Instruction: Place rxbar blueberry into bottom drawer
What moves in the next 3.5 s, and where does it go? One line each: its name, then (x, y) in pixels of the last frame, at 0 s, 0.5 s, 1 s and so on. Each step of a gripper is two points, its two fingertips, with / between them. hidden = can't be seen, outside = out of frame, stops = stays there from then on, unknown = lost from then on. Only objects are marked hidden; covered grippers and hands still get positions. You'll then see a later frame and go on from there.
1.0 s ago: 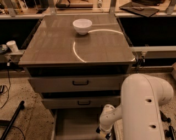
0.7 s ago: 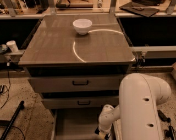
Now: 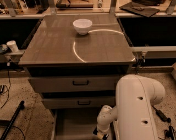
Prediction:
dark blue snack bar: (101, 134) (98, 135) (97, 135) (96, 136) (95, 136) (94, 137) (93, 138) (93, 138)
white robot gripper: (100, 138)/(102, 133) (97, 138)/(100, 134) (96, 139)/(98, 134) (95, 139)/(98, 134) (95, 139)/(98, 134) (95, 139)/(100, 133) (95, 139)/(101, 132) (95, 139)/(102, 131)

